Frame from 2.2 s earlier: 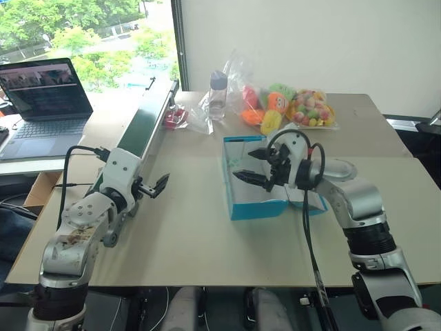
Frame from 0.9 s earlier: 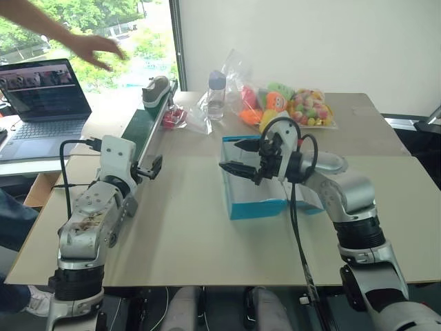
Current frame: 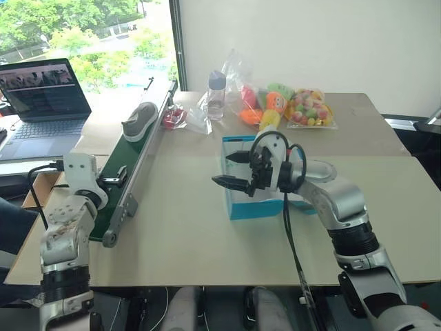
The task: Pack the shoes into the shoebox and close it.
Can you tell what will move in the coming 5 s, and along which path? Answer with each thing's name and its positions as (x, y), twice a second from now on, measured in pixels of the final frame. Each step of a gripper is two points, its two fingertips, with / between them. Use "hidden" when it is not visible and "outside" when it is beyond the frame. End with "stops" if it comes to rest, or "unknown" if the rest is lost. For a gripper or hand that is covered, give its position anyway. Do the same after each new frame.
grey shoe with white sole: (140, 121) (128, 142) (123, 156) (172, 140) (239, 115) (255, 120) (261, 136) (257, 157) (256, 165) (255, 170) (255, 170)
left gripper: (99, 165)/(126, 166) (105, 167)/(133, 169) (108, 169)/(129, 171) (158, 152)/(174, 156) (224, 129)/(239, 135) (227, 130)/(244, 142) (209, 140)/(230, 162) (209, 142)/(230, 167) (211, 143)/(232, 167) (212, 143)/(233, 168) (183, 142)/(207, 158)
right gripper: (212, 179)/(225, 157) (214, 180)/(229, 158) (217, 179)/(232, 157) (229, 145)/(242, 139) (244, 98)/(253, 114) (252, 105)/(258, 114) (259, 128)/(265, 125) (252, 151)/(259, 143) (245, 162)/(254, 153) (237, 158)/(252, 149) (227, 141)/(245, 130)

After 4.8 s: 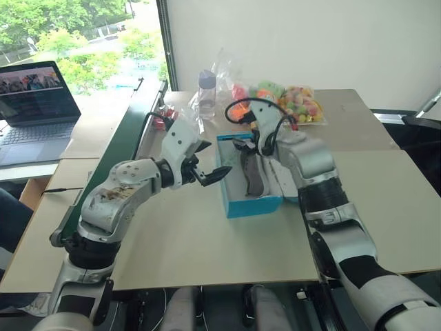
grey shoe with white sole: hidden (138, 71) (139, 90) (130, 106) (121, 125) (111, 147) (122, 146) (176, 114) (235, 114) (241, 123) (241, 142)
left gripper: (212, 143)/(232, 168) (141, 140)/(169, 145) (105, 154)/(132, 155) (98, 155)/(126, 156) (89, 143)/(117, 144) (94, 150)/(120, 152) (112, 152)/(127, 156) (170, 121)/(183, 124) (225, 123)/(238, 126) (234, 131)/(247, 136) (215, 137)/(228, 143)
right gripper: (233, 141)/(253, 134) (218, 142)/(234, 126) (202, 168)/(216, 146) (206, 165)/(221, 143) (207, 163)/(223, 142) (212, 162)/(228, 140) (216, 159)/(234, 138) (217, 119)/(239, 112) (235, 108)/(247, 119) (239, 113)/(245, 123) (239, 131)/(245, 135)

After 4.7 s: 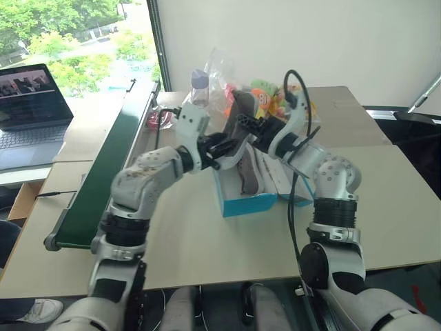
grey shoe with white sole: (238, 129) (242, 151) (242, 166) (236, 171) (236, 171) (236, 171) (236, 171) (236, 171) (236, 171) hidden hidden
blue shoebox with hinged lid: (265, 174) (265, 174) (263, 174) (259, 172) (263, 172) (264, 172) (263, 172) (265, 166) (259, 163) (244, 170) (244, 172)
left gripper: (227, 135)/(238, 141) (207, 138)/(221, 145) (198, 148)/(211, 157) (203, 167)/(213, 183) (210, 171)/(218, 188) (221, 164)/(228, 182) (223, 154)/(229, 173) (220, 150)/(226, 169) (220, 150)/(226, 168) (212, 151)/(219, 167) (198, 153)/(208, 168)
right gripper: (237, 117)/(243, 126) (240, 141)/(246, 141) (238, 158)/(245, 152) (228, 164)/(236, 156) (228, 150)/(246, 138) (271, 179)/(292, 164) (290, 204)/(306, 191) (288, 194)/(300, 185) (277, 185)/(286, 170) (243, 181)/(247, 159) (229, 172)/(236, 151)

